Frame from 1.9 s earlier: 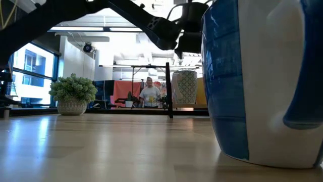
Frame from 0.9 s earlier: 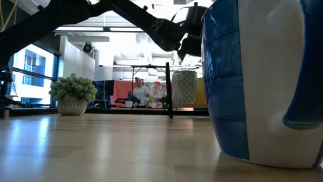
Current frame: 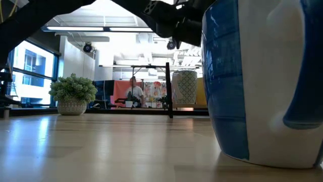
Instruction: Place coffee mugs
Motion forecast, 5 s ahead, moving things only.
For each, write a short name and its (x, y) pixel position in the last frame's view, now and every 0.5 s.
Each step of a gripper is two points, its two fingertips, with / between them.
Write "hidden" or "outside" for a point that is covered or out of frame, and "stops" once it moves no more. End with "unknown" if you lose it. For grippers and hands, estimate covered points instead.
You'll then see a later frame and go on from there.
robot's left gripper: (267, 57)/(267, 57) (294, 76)/(294, 76) (305, 66)/(305, 65) (306, 67)/(306, 67) (305, 75)/(306, 75) (306, 80)/(308, 79) (306, 80)/(309, 78) (300, 87)/(307, 82) (294, 79)/(302, 72) (292, 77)/(301, 71) (260, 70)/(264, 64)

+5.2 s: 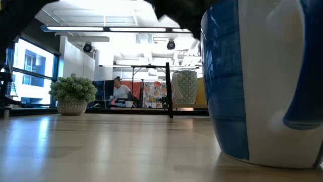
robot's left gripper: (240, 52)/(241, 46) (190, 42)/(190, 38) (165, 45)/(166, 41) (162, 32)/(162, 27) (159, 34)/(159, 29) (159, 32)/(159, 27) (159, 29)/(159, 24) stops
robot's right gripper: outside outside (271, 15)/(271, 17) (306, 50)/(306, 51) (318, 78)/(317, 79) outside outside (321, 101)/(322, 101) (298, 93)/(298, 94) outside outside

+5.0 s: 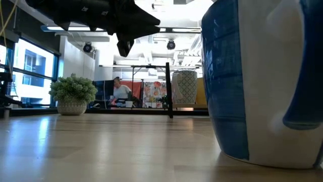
robot's right gripper: outside outside outside outside outside (316, 98)/(319, 98) (298, 93)/(300, 94) (300, 94)/(306, 95) (281, 95)/(290, 99) (263, 97)/(271, 101) (240, 97)/(248, 102)

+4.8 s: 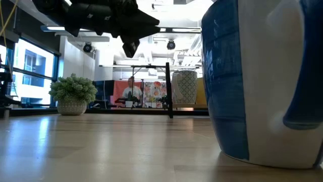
robot's left gripper: (159, 30)/(159, 25) (159, 30)/(159, 25) (159, 30)/(159, 25) (159, 30)/(159, 25) (159, 30)/(159, 25) (159, 30)/(158, 25) (158, 34)/(157, 29) (157, 36)/(157, 31) stops
robot's right gripper: (250, 96)/(258, 101) (228, 98)/(235, 103) (223, 94)/(223, 94) (224, 74)/(224, 74) (238, 66)/(238, 66) (233, 74)/(233, 74) (241, 80)/(241, 80) (252, 82)/(252, 82) (256, 83)/(256, 83) (255, 83)/(255, 83) (248, 80)/(254, 80)

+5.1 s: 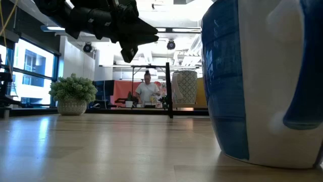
robot's left gripper: (158, 38)/(157, 34) (157, 39)/(157, 34) (156, 37)/(156, 32) (156, 36)/(156, 31) (158, 19)/(157, 12) outside outside outside outside outside outside
robot's right gripper: (244, 73)/(250, 74) (243, 21)/(246, 26) (253, 22)/(252, 32) (249, 6)/(245, 21) (224, 21)/(225, 29) (240, 9)/(242, 14) outside outside outside/(258, 3) (264, 7)/(263, 12) (270, 11)/(268, 15)

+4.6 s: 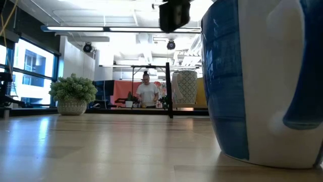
blue and white striped mug: (267, 80) (267, 80) (267, 80) (269, 80) (275, 78) (261, 65) (246, 51) (231, 47) (214, 60) (218, 58) (219, 52)
robot's left gripper: outside (218, 2)/outside (217, 44)/(230, 29) (207, 49)/(220, 33) (220, 76)/(235, 63) (233, 72)/(241, 66) (247, 67)/(247, 67) (221, 45)/(221, 45) (208, 56)/(208, 56) (209, 55)/(209, 55) (210, 49)/(210, 49)
robot's right gripper: (266, 8)/(265, 13) (270, 12)/(269, 16) (271, 12)/(270, 16) (274, 13)/(272, 17) (274, 12)/(273, 17) (275, 12)/(273, 17) (276, 13)/(274, 18) (275, 13)/(273, 18) (269, 8)/(268, 14) (251, 29)/(254, 32) (232, 27)/(238, 31)

